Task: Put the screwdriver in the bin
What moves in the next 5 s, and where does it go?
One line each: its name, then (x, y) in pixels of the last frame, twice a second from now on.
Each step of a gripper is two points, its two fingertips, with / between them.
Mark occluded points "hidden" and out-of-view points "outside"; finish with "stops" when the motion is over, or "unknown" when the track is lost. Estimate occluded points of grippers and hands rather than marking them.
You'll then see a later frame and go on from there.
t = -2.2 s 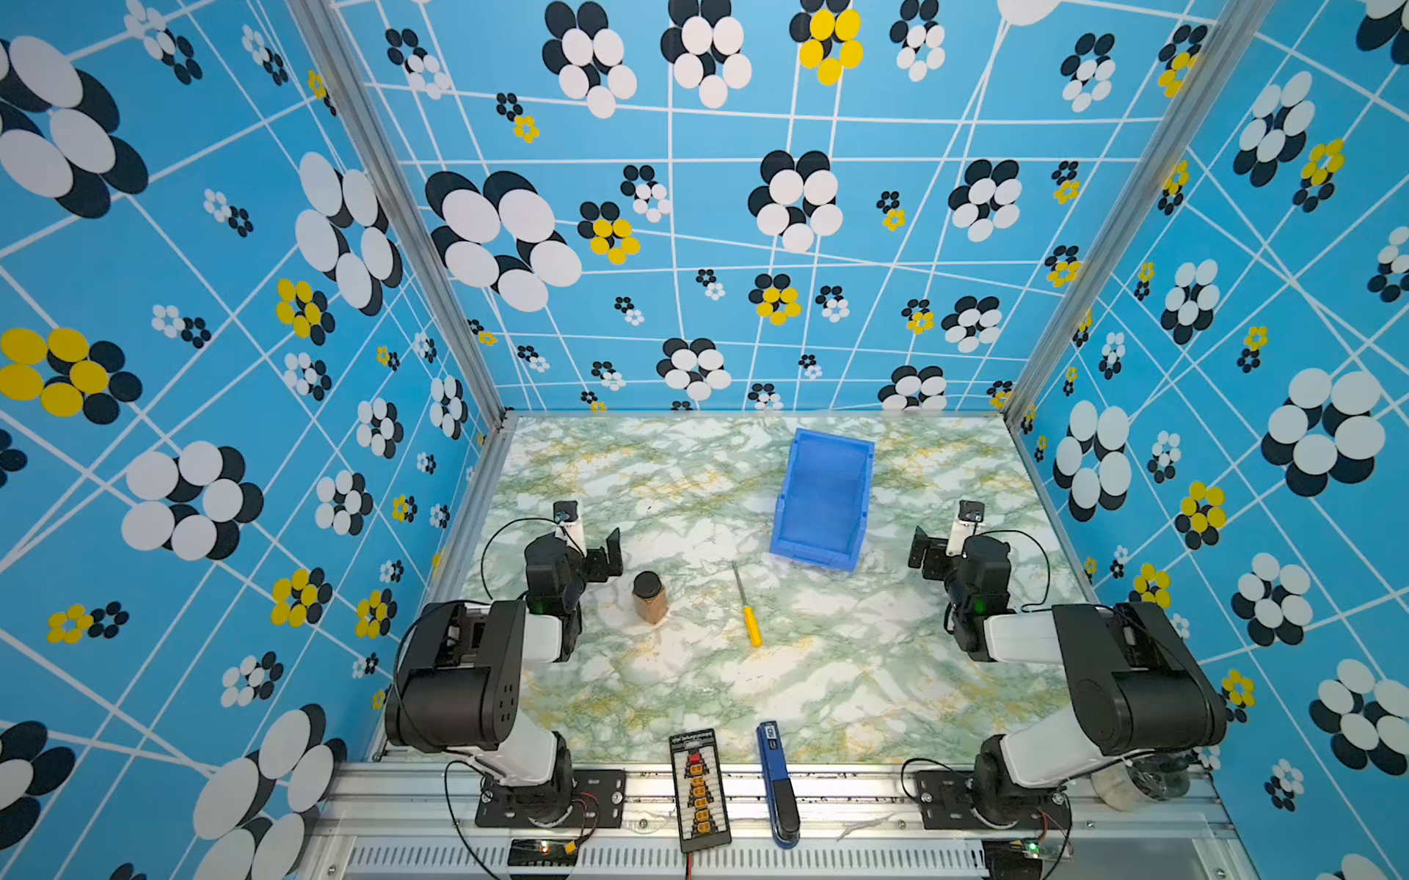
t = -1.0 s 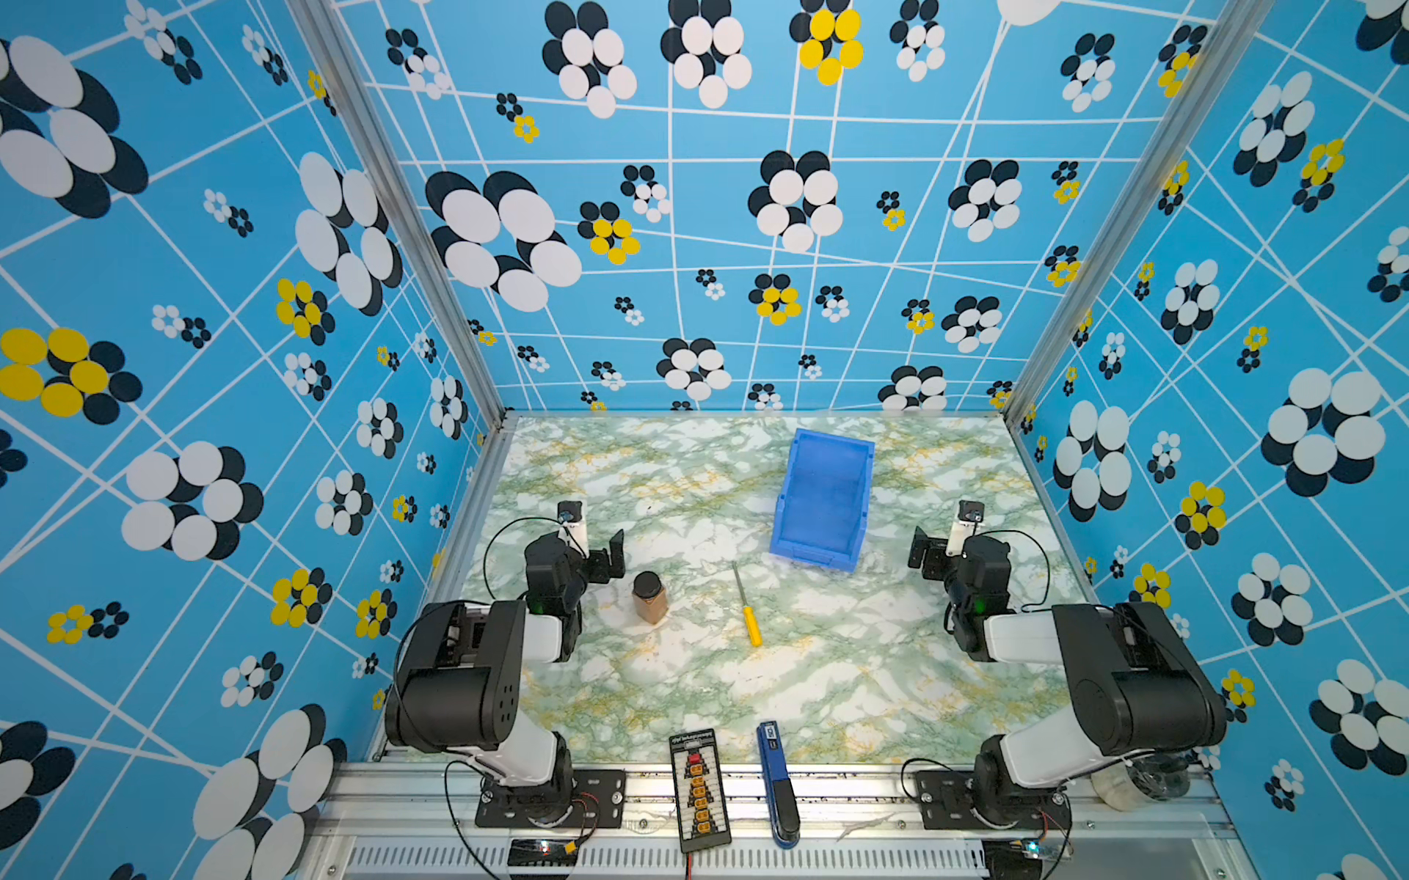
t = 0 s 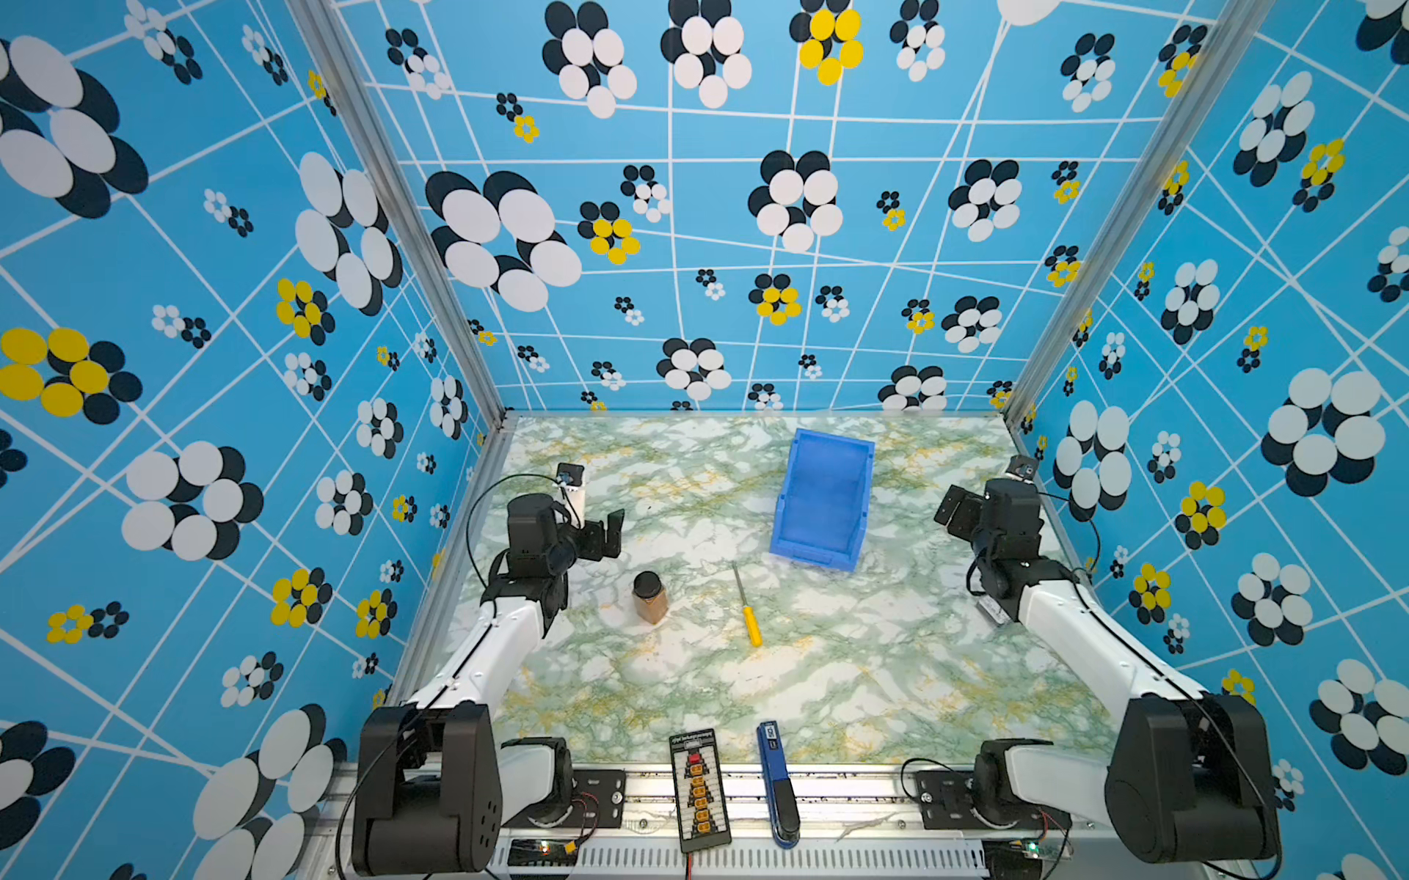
left gripper: (619, 543)/(623, 510) (619, 540)/(627, 510) (622, 540)/(634, 514) (632, 550)/(649, 526) (637, 557)/(657, 531) (637, 557)/(657, 530) (638, 555)/(658, 528) (636, 550)/(656, 522) stops
right gripper: (936, 517)/(953, 486) (853, 573)/(855, 541) (778, 618)/(779, 594) (742, 629)/(765, 626) (740, 632)/(763, 627) (744, 635)/(760, 631) (747, 632)/(758, 630) (748, 623)/(759, 621) (775, 581)/(787, 580) (804, 537)/(815, 537) (820, 510)/(831, 509)

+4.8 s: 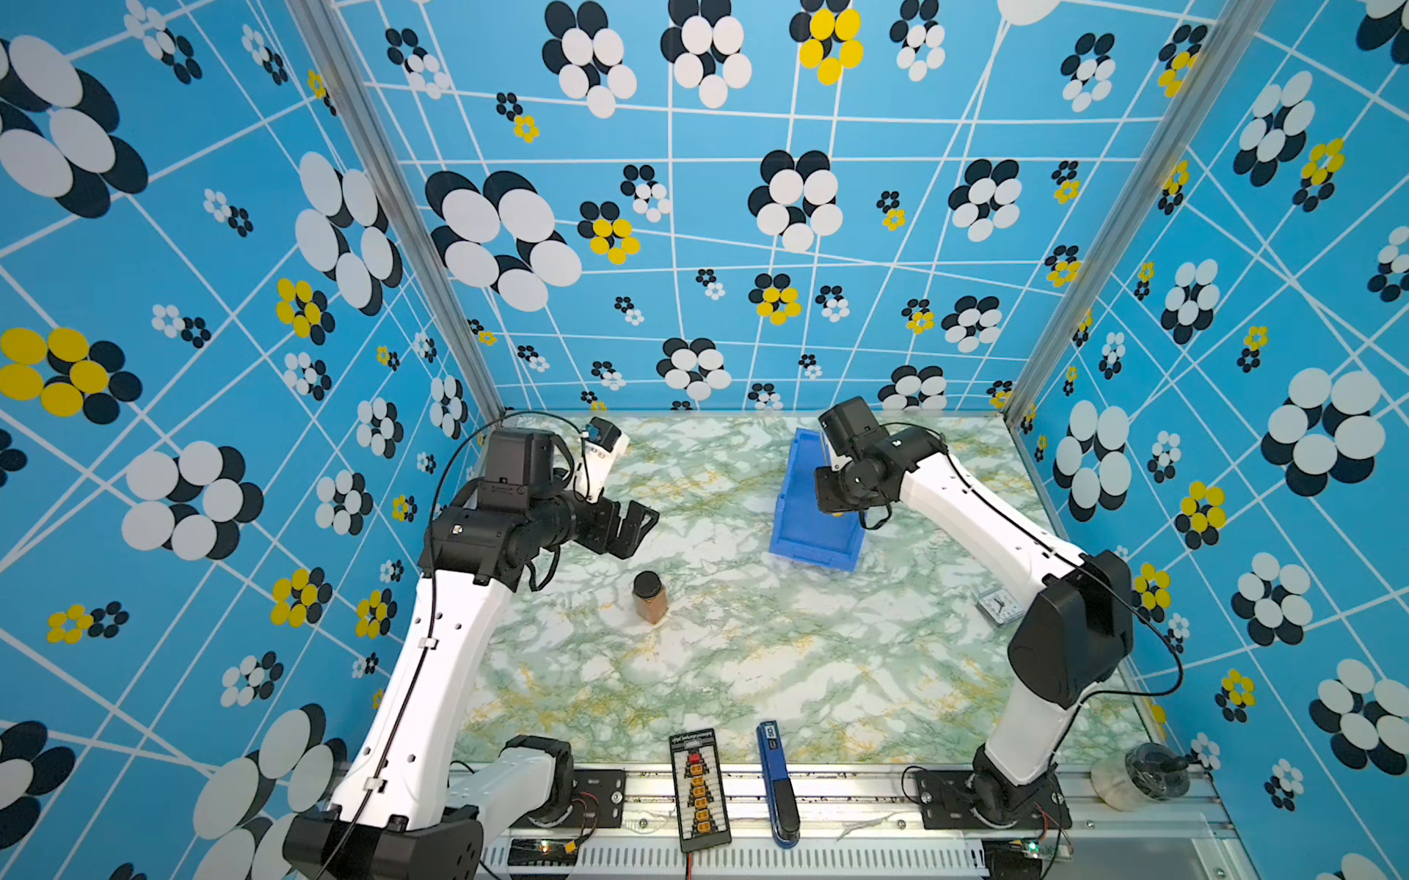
left gripper: (636, 548)/(658, 515) (634, 550)/(658, 515) (638, 554)/(661, 524) (638, 557)/(661, 524) (638, 557)/(661, 524) (636, 554)/(657, 522) (616, 538)/(629, 509) (592, 548)/(593, 518) (590, 563)/(585, 530) (596, 563)/(589, 528) (623, 573)/(623, 538)
right gripper: (823, 508)/(834, 508) (812, 513)/(826, 510) (806, 515)/(819, 513) (803, 521)/(817, 519) (799, 521)/(821, 517) (810, 497)/(831, 491) (854, 489)/(854, 454) (871, 529)/(873, 494) (890, 568)/(894, 533) (917, 570)/(925, 536) (920, 570)/(931, 537)

